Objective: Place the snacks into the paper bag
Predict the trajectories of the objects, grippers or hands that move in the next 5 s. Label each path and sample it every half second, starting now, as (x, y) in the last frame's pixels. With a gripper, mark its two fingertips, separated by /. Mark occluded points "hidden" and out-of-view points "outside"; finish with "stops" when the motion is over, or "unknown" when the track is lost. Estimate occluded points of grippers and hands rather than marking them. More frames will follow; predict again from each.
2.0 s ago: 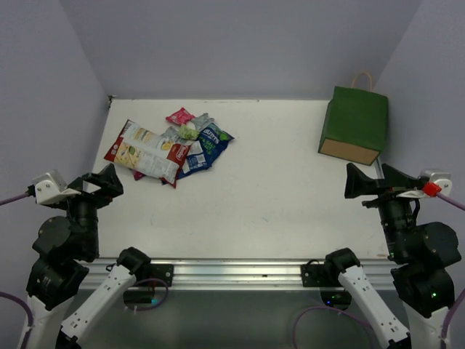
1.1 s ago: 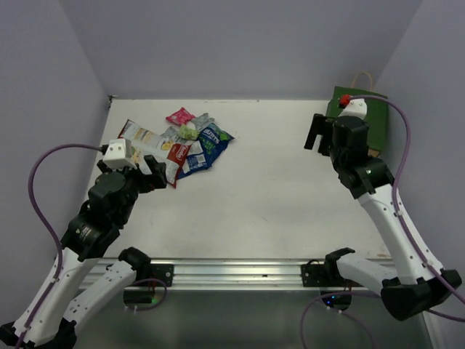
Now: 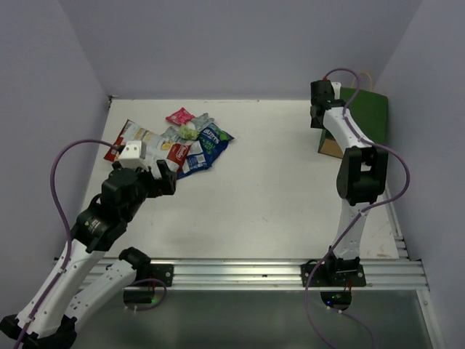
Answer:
green paper bag: (355, 125) (356, 124) (341, 137) (287, 148) (280, 173) (278, 183) (278, 183) (277, 182) (273, 177) (269, 172) (261, 165)
robot's left gripper: (147, 173)/(175, 173) (151, 174)/(178, 174) (154, 173)/(182, 174) (157, 166)/(185, 168) (175, 163)/(200, 165) (180, 159)/(205, 160) (159, 169)/(185, 167) (150, 181)/(177, 178) (148, 183)/(176, 181) (150, 183)/(177, 181) (154, 174)/(181, 172)
robot's right gripper: (322, 127)/(337, 128) (331, 127)/(332, 127) (316, 144)/(316, 143) (279, 165)/(279, 165) (276, 202)/(277, 201) (252, 185)/(267, 174) (222, 159)/(238, 153) (218, 145)/(233, 144) (217, 140)/(224, 140) (226, 130)/(227, 130) (232, 115)/(232, 115)

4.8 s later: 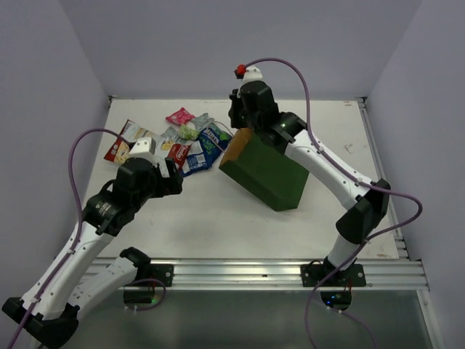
green paper bag: (266, 167) (250, 160) (251, 161) (239, 157) (238, 156) (238, 156) (237, 156) (237, 156) (242, 154) (265, 152) (286, 154)
robot's left gripper: (154, 180)/(181, 178) (154, 169)/(181, 166) (154, 168)/(182, 165) (158, 163)/(186, 160) (161, 158)/(188, 156) (158, 158)/(186, 155) (154, 157)/(183, 154) (152, 158)/(181, 155) (151, 158)/(180, 155) (152, 159)/(180, 156) (156, 164)/(184, 161)
robot's right gripper: (231, 113)/(231, 113) (235, 112)/(235, 112) (249, 130)/(250, 130) (255, 131)/(269, 127) (254, 136)/(281, 134) (249, 148)/(273, 148) (252, 147)/(267, 147) (254, 146)/(260, 146) (262, 146)/(262, 146) (289, 136)/(289, 136) (304, 135)/(305, 135)

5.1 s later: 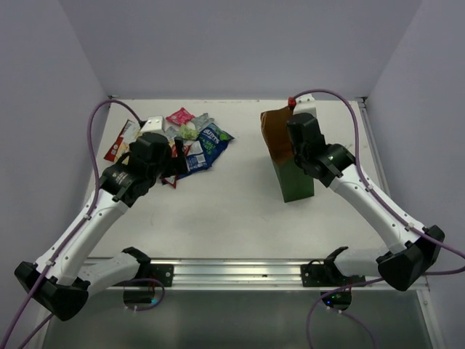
green paper bag: (289, 154) (290, 155) (288, 156) (282, 156) (280, 156) (279, 157) (277, 158) (276, 158) (277, 158) stops
large white and red chips bag: (147, 153) (147, 153) (147, 153) (147, 153) (148, 153) (150, 148) (152, 144) stops
small light green snack packet: (188, 132) (188, 132) (188, 132) (188, 132) (188, 131) (189, 126) (190, 122) stops
robot's left gripper: (156, 164)/(184, 161) (152, 166)/(179, 165) (129, 156)/(153, 149) (139, 183)/(160, 171) (169, 176)/(186, 164) (191, 151)/(207, 142) (161, 127)/(181, 118) (110, 139)/(130, 127) (111, 149)/(127, 138) (122, 149)/(133, 140) (129, 145)/(132, 142)
robot's right gripper: (305, 136)/(305, 136) (304, 141)/(305, 141) (298, 143)/(298, 143) (293, 145)/(293, 145) (291, 146)/(292, 146) (292, 145)/(292, 145) (291, 146)/(291, 146) (289, 147)/(290, 146) stops

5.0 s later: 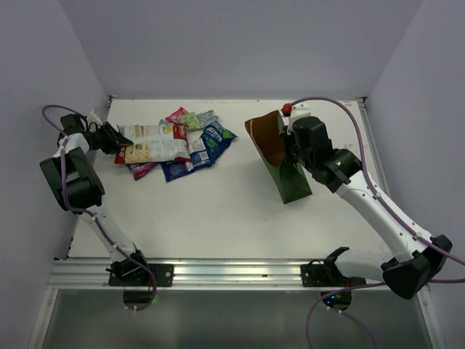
green paper bag: (280, 156) (281, 156) (287, 155) (292, 154) (290, 151) (283, 151) (280, 153) stops
large white and red chips bag: (153, 143) (153, 141) (153, 131) (167, 121) (166, 108) (180, 89) (206, 80) (237, 81) (243, 104) (246, 122) (246, 135)
robot's left gripper: (130, 145)/(133, 143) (133, 135)/(133, 135) (142, 124)/(142, 124) (156, 109)/(156, 109) (160, 87)/(160, 87) (169, 65)/(169, 65) (195, 53)/(195, 53) (233, 59)/(233, 59) (242, 82)/(242, 82) (250, 103)/(250, 103) (247, 119)/(247, 119)
robot's right gripper: (286, 146)/(287, 146) (293, 143)/(293, 143) (304, 138)/(305, 138) (305, 137)/(306, 137) (302, 131)/(302, 131) (297, 129)/(298, 129) (292, 133)/(292, 133) (290, 135)/(290, 135) (287, 136)/(287, 136) stops

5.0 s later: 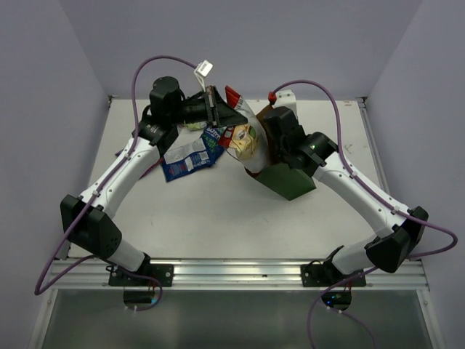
large white and red chips bag: (246, 136) (248, 145) (248, 155) (260, 163) (267, 166) (273, 166) (275, 164) (274, 163) (273, 163) (272, 165) (277, 163)
robot's left gripper: (247, 120)/(247, 120) (248, 133)/(248, 133) (240, 149)/(240, 149) (243, 162)/(244, 161) (252, 166)/(253, 165) (259, 163)/(260, 162) (262, 165)/(266, 163) (237, 151)/(257, 142) (245, 136)/(262, 130) (255, 153)/(265, 150) (245, 155)/(254, 154)
robot's right gripper: (284, 136)/(284, 136) (283, 136)/(283, 136) (282, 137)/(283, 137) (283, 141)/(284, 141) (280, 144)/(280, 143) (277, 144)/(278, 144) (279, 144)/(280, 144) (285, 142)/(286, 142) (282, 143)/(283, 143) (284, 144)/(284, 144) (293, 143)/(293, 143)

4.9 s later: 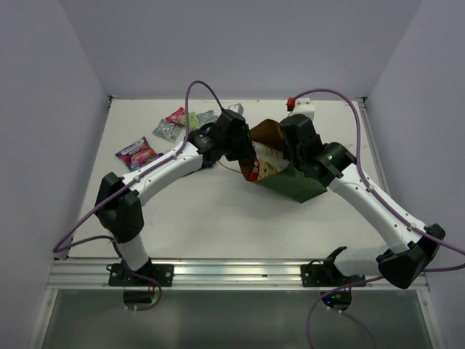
large white and red chips bag: (277, 164) (275, 160) (273, 152) (275, 153) (279, 158) (278, 159) (278, 159) (278, 159) (276, 160) stops
robot's left gripper: (245, 155)/(254, 154) (240, 138)/(253, 138) (187, 124)/(209, 119) (151, 163)/(172, 153) (126, 169)/(142, 156) (135, 172)/(148, 159) (168, 168)/(181, 158) (131, 151)/(147, 140) (118, 169)/(133, 157) (120, 170)/(134, 159) (125, 166)/(131, 161)
robot's right gripper: (292, 143)/(292, 143) (290, 141)/(291, 141) (292, 138)/(293, 138) (302, 142)/(302, 142) (297, 143)/(298, 142) (295, 143)/(296, 143) (294, 144)/(295, 143) (294, 144)/(295, 143) (293, 144)/(294, 144) stops

